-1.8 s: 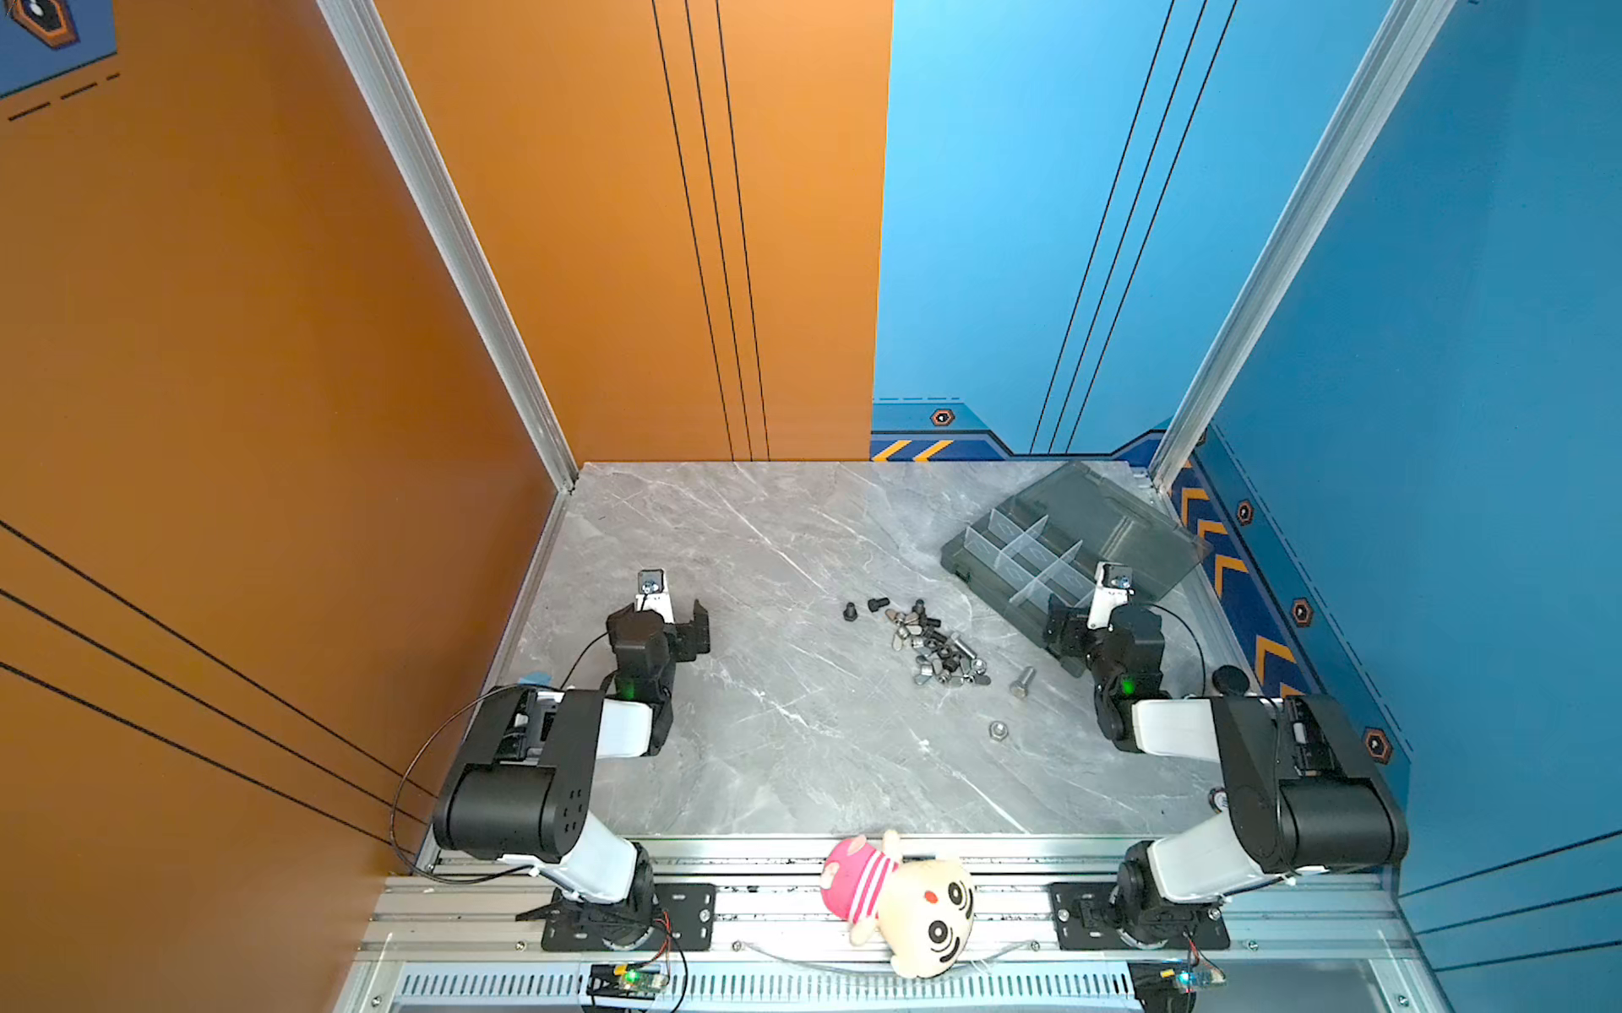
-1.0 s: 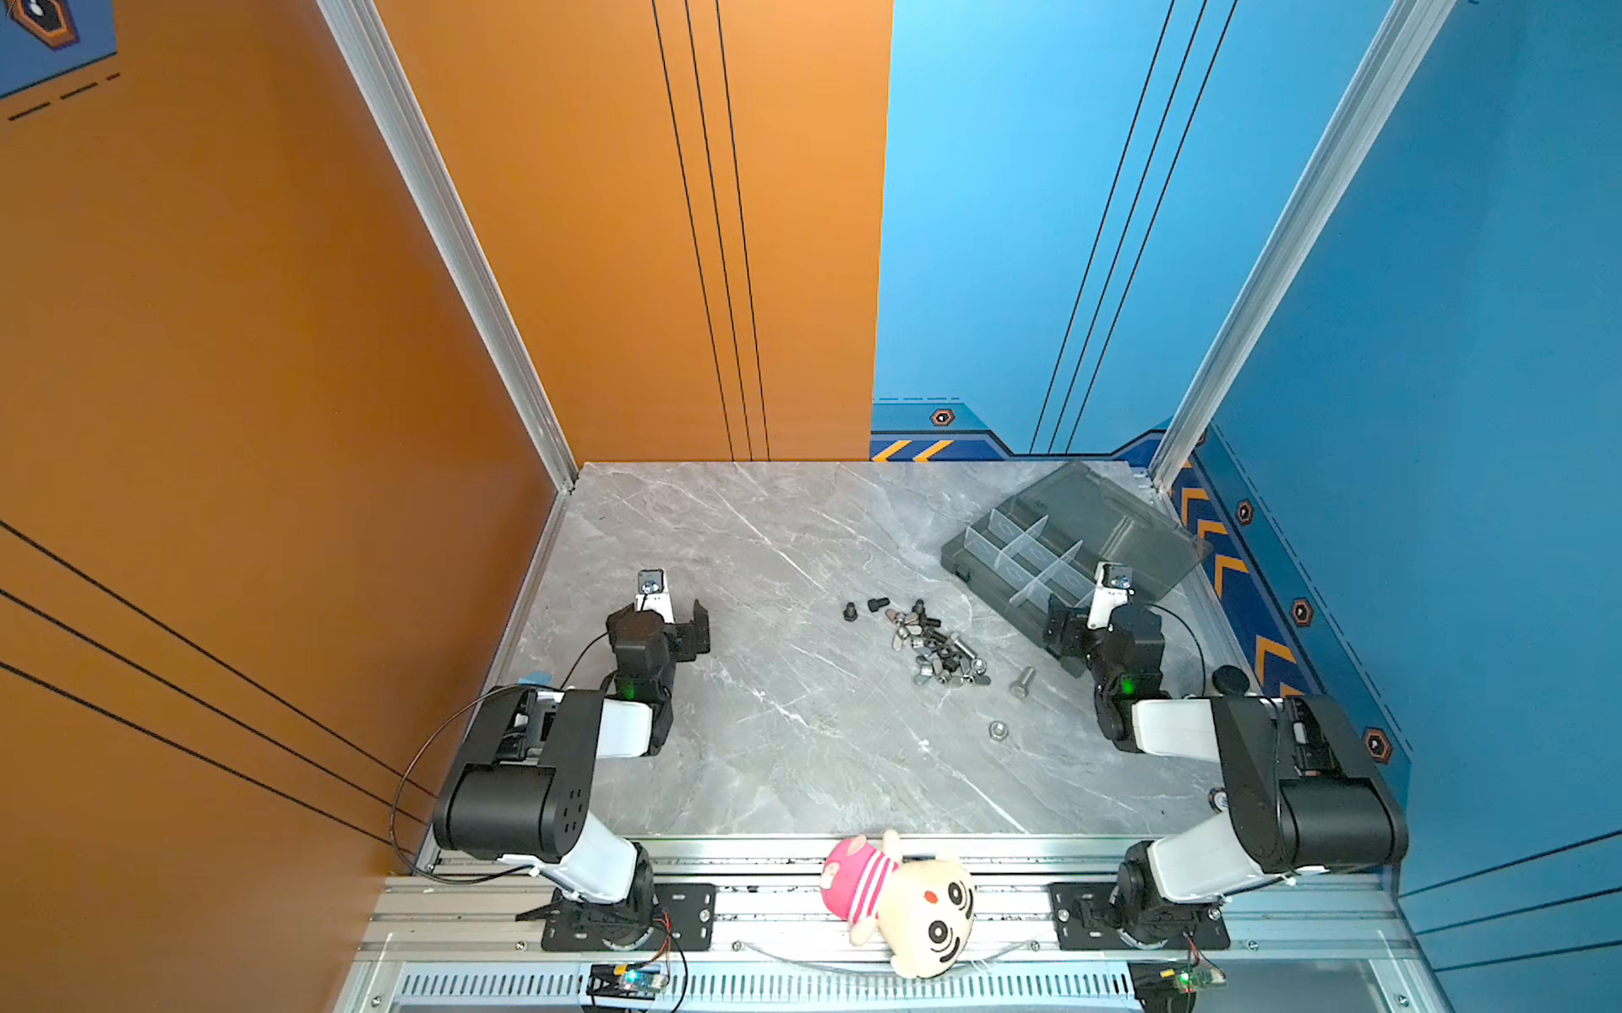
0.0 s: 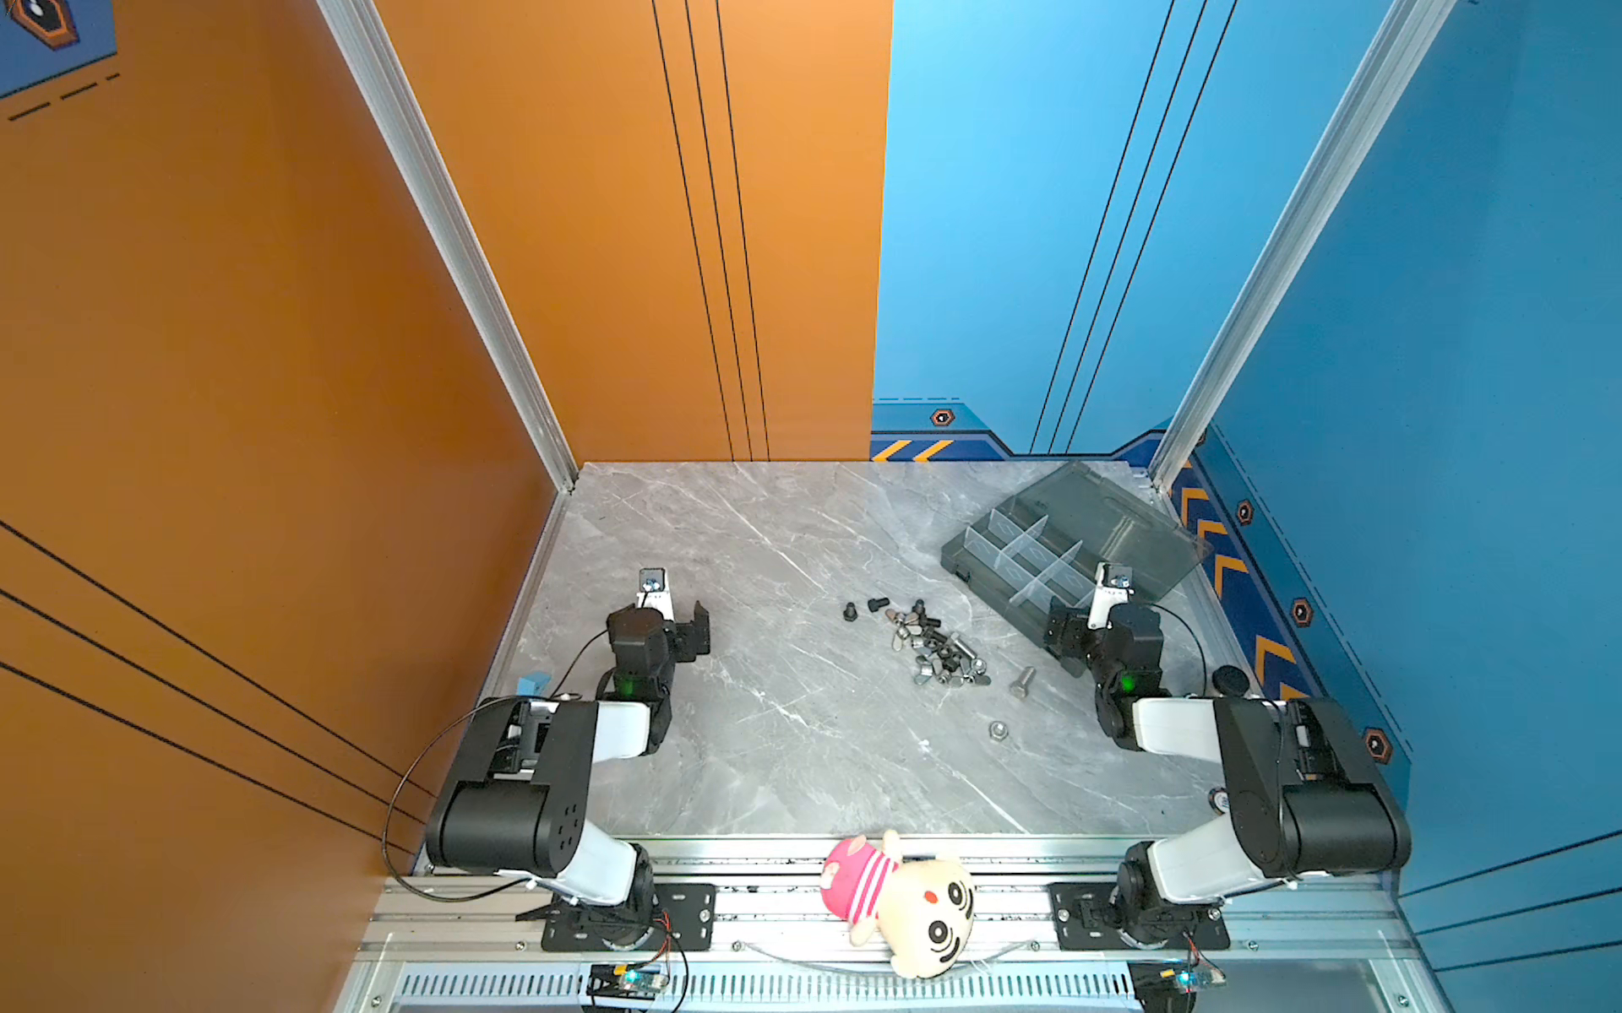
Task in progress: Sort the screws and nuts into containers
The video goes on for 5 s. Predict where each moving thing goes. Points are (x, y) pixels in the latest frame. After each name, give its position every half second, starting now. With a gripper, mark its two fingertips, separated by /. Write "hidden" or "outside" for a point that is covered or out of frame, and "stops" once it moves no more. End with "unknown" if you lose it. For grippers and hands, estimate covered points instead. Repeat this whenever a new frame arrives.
robot's left gripper: (635, 608)/(696, 606) (646, 591)/(709, 595) (694, 572)/(755, 581) (749, 578)/(799, 576) (756, 594)/(801, 584) stops
robot's right gripper: (1054, 601)/(1115, 607) (1061, 580)/(1125, 588) (1024, 604)/(1086, 617) (940, 619)/(992, 628) (906, 643)/(941, 645) (904, 654)/(935, 655) (905, 664)/(933, 665) stops

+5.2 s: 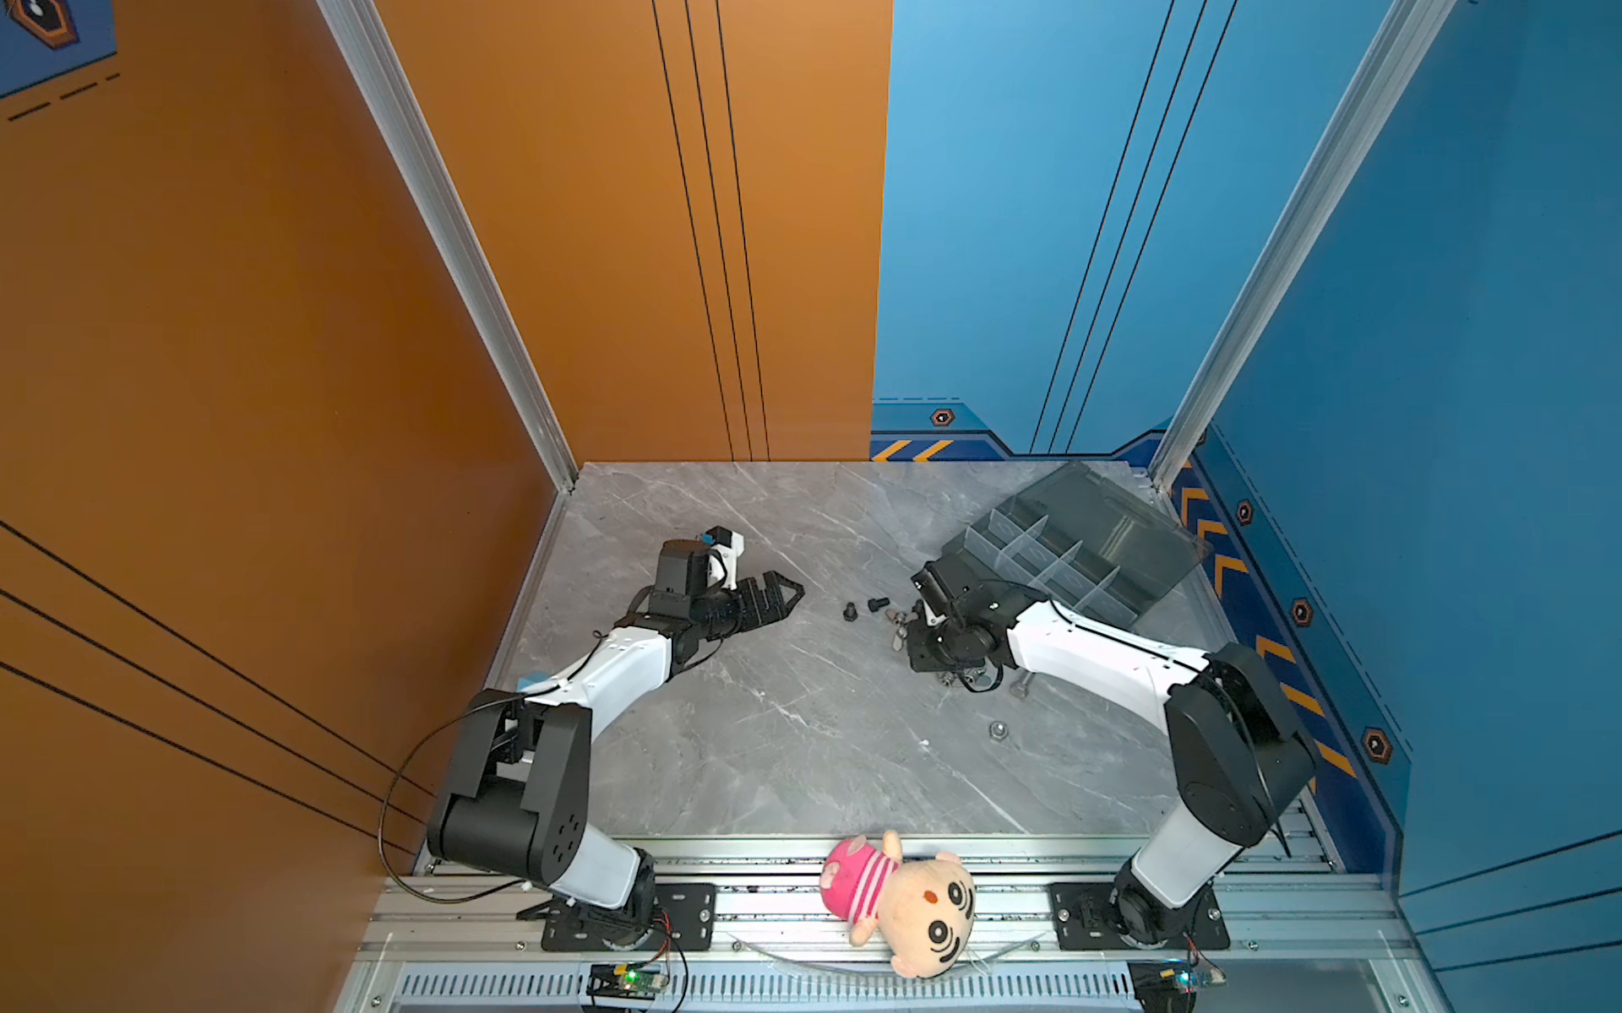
robot's right gripper: (916, 655)/(924, 655) (954, 568)/(962, 569) (996, 515)/(1003, 517) (998, 520)/(1005, 522) (996, 524)/(1009, 528) (997, 522)/(1017, 529) (968, 603)/(993, 608) (925, 639)/(951, 640) (893, 639)/(920, 640) (928, 667)/(954, 660) (934, 687)/(958, 677)

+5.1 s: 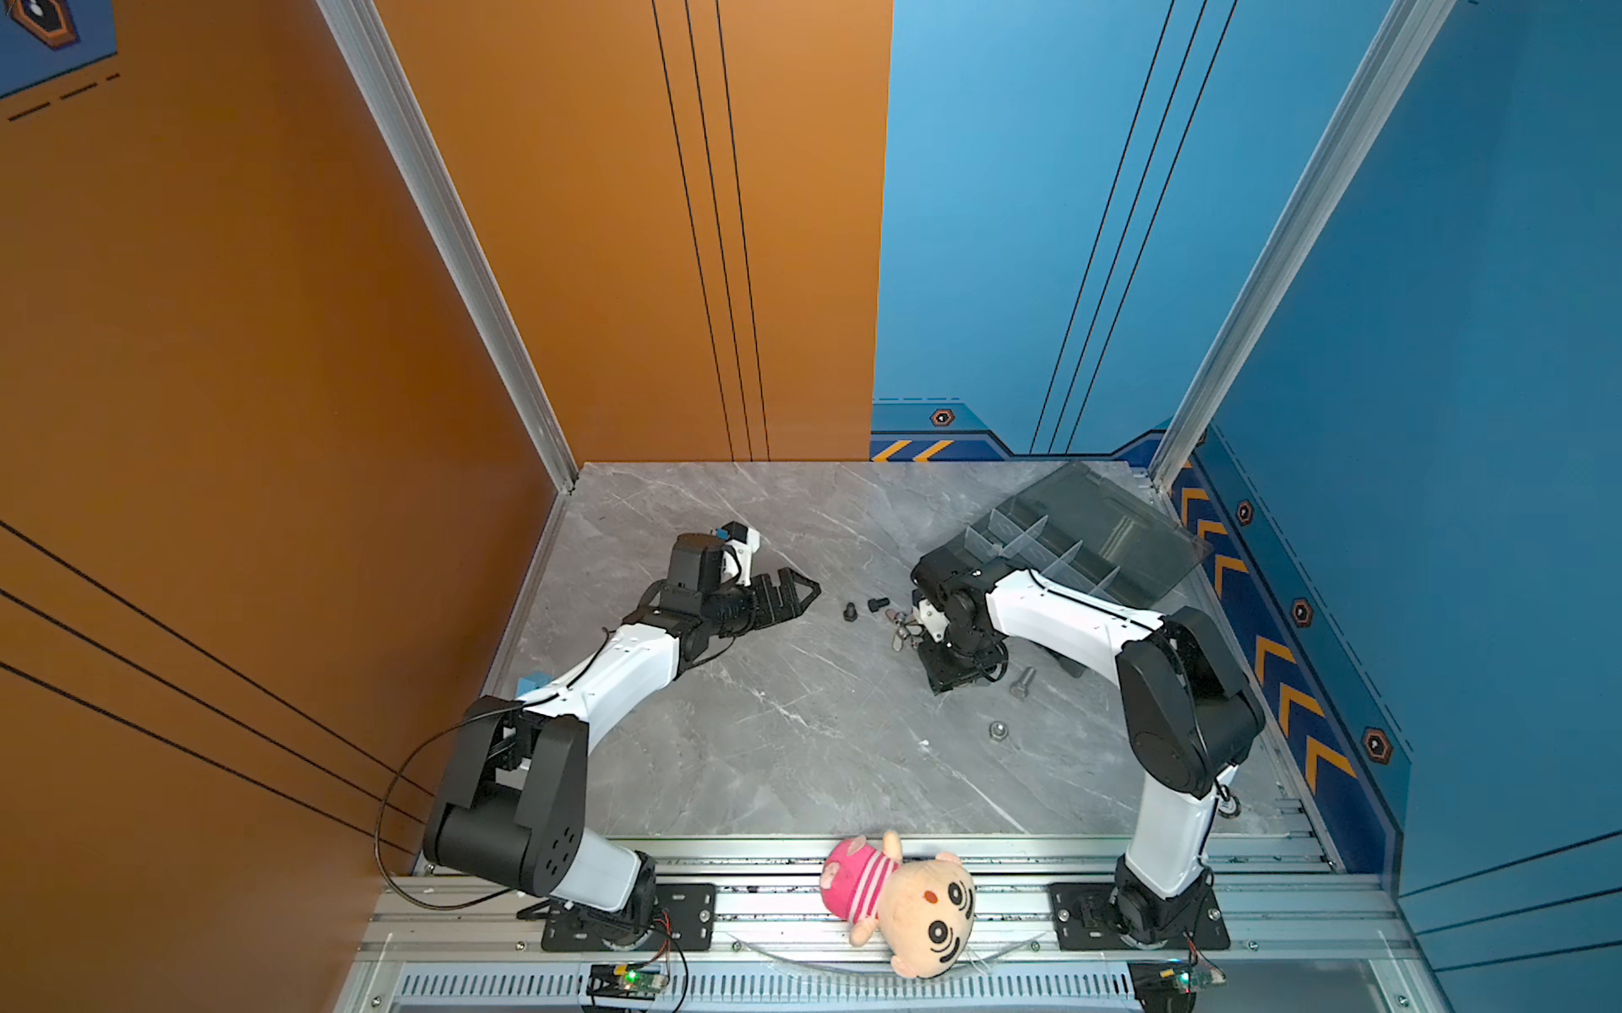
robot's right gripper: (934, 688)/(959, 679) (939, 690)/(962, 679) (937, 689)/(959, 678) (936, 689)/(957, 678) (937, 687)/(957, 678) (940, 682)/(950, 678) (936, 680)/(944, 677) (960, 605)/(968, 605) (998, 517)/(1006, 517) stops

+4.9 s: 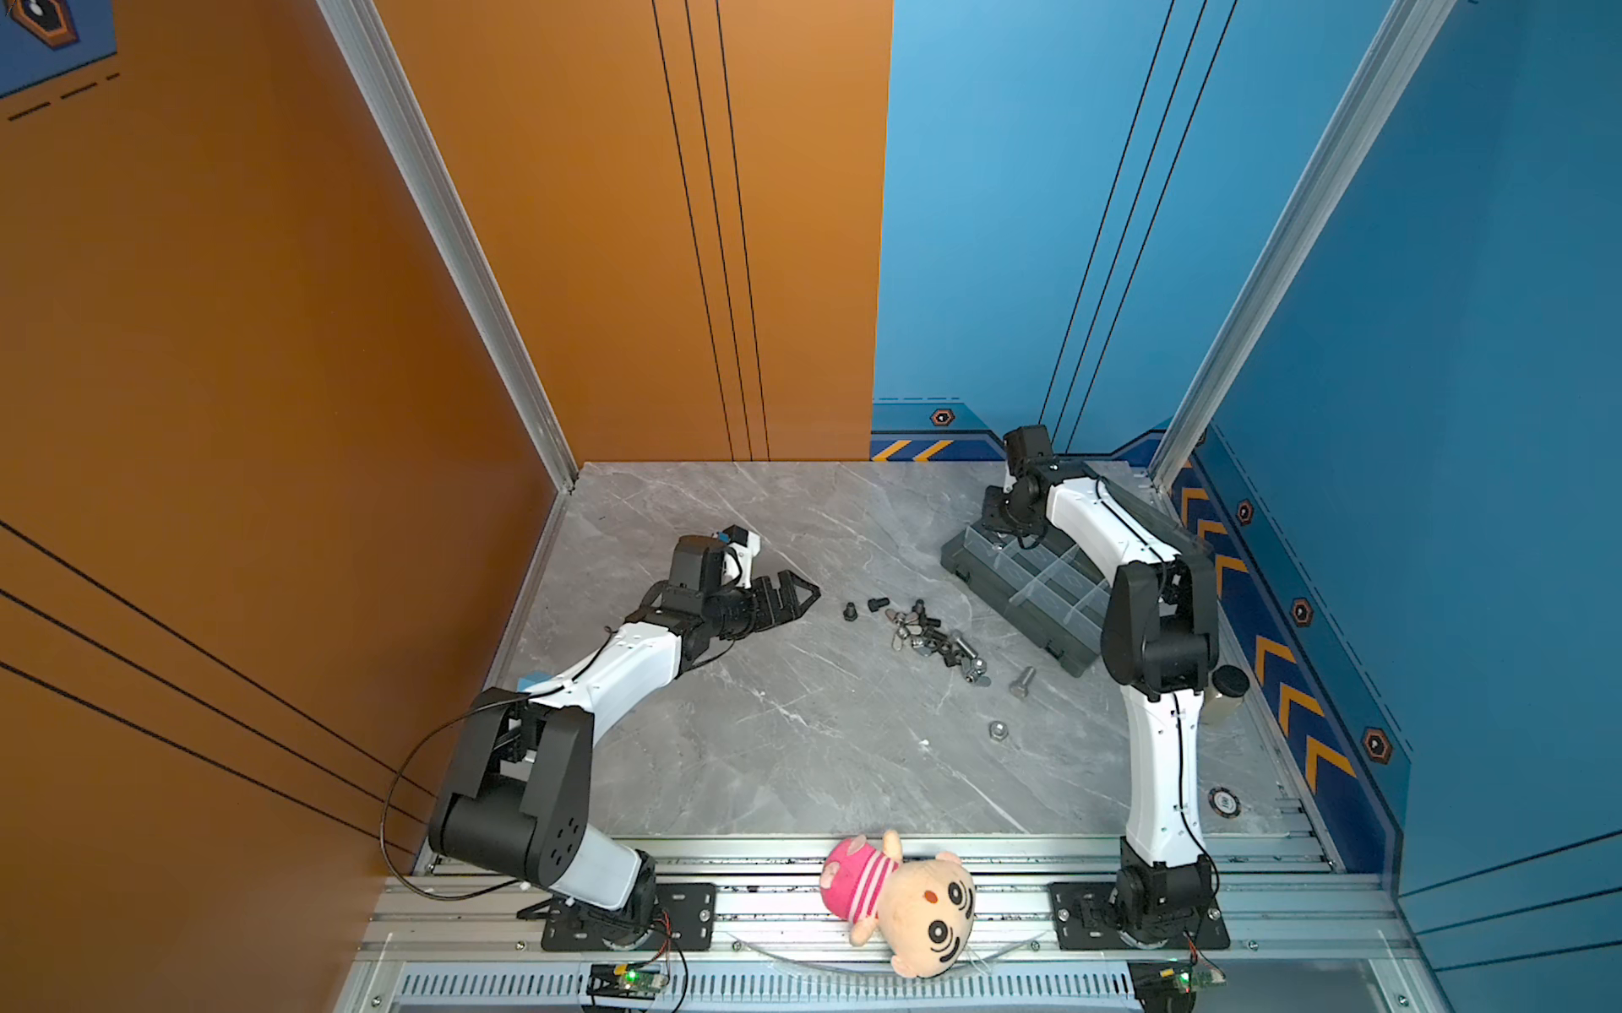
robot's right gripper: (995, 521)/(1003, 523) (990, 523)/(1011, 527) (983, 574)/(1011, 579) (961, 644)/(988, 643) (960, 676)/(986, 672) (960, 683)/(987, 678) (962, 680)/(991, 674) (957, 686)/(982, 680) (953, 688)/(978, 682) (939, 696)/(966, 690) (936, 692)/(963, 690)

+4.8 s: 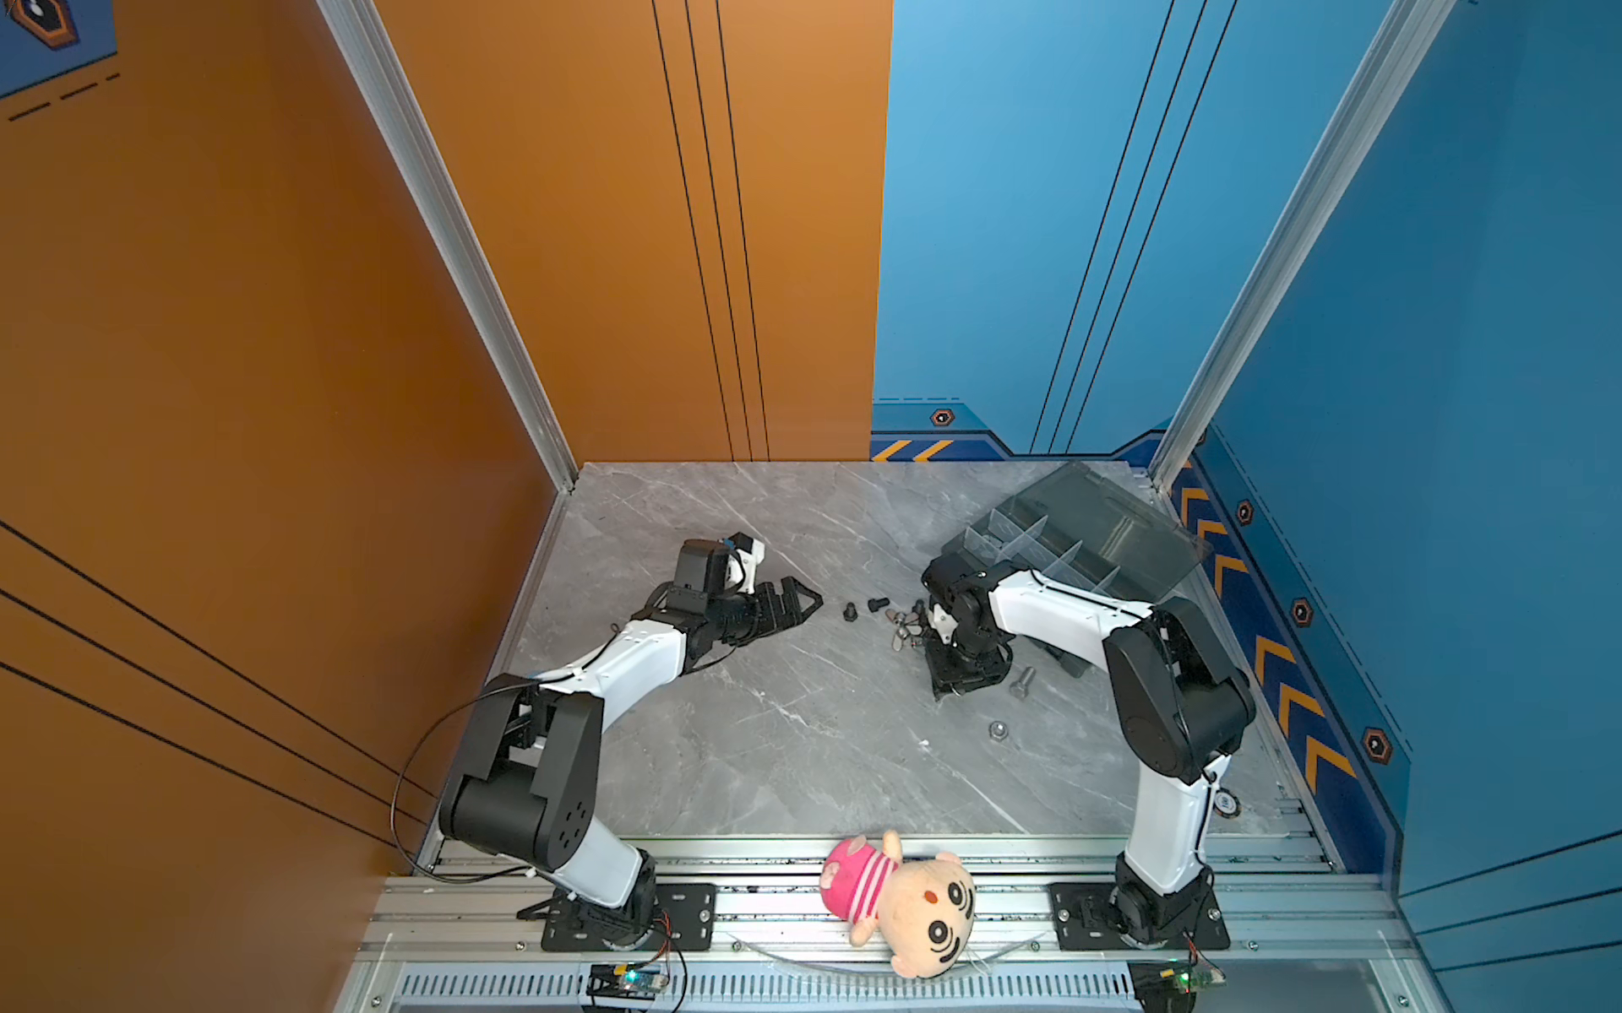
robot's right gripper: (935, 695)/(963, 690) (936, 689)/(962, 687) (938, 679)/(957, 678) (940, 679)/(957, 678) (944, 679)/(953, 679) (950, 616)/(958, 617) (1002, 502)/(1010, 504) (995, 510)/(1002, 513) (998, 515)/(1005, 517) (998, 521)/(1005, 523) (991, 528)/(1009, 534)

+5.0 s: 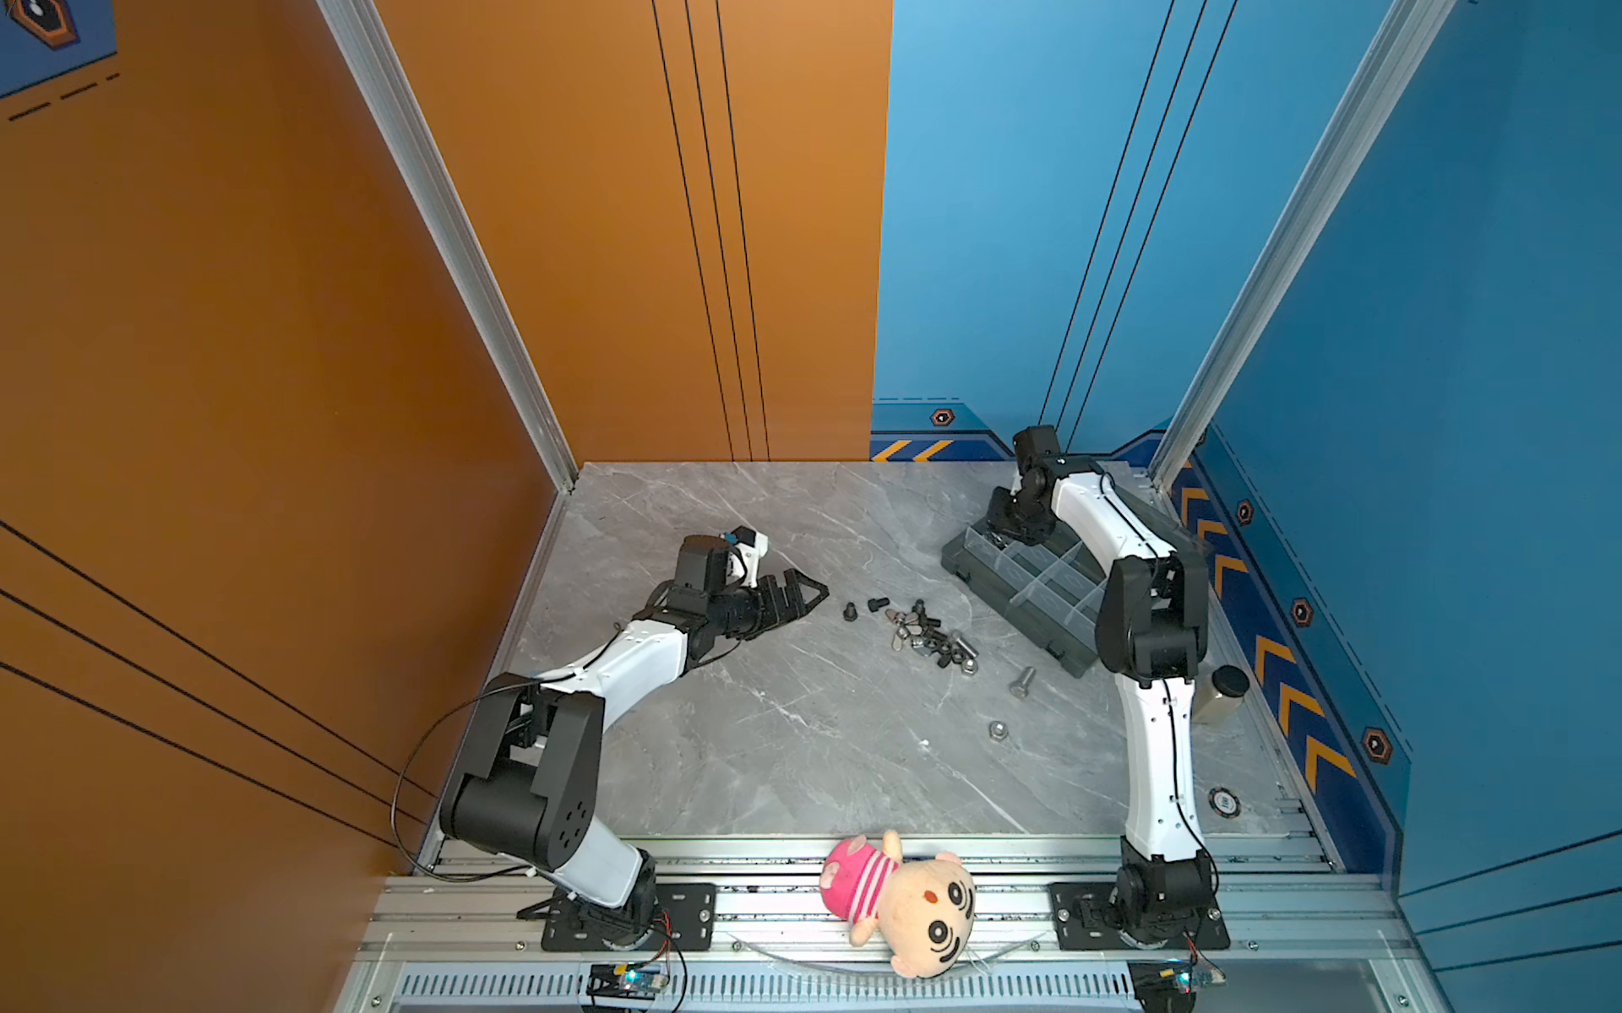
robot's right gripper: (991, 528)/(1009, 534) (993, 523)/(1015, 530) (938, 578)/(961, 583) (892, 607)/(914, 615) (879, 596)/(900, 595) (896, 606)/(913, 594) (895, 614)/(908, 601) (893, 620)/(902, 610) (895, 622)/(903, 613) stops

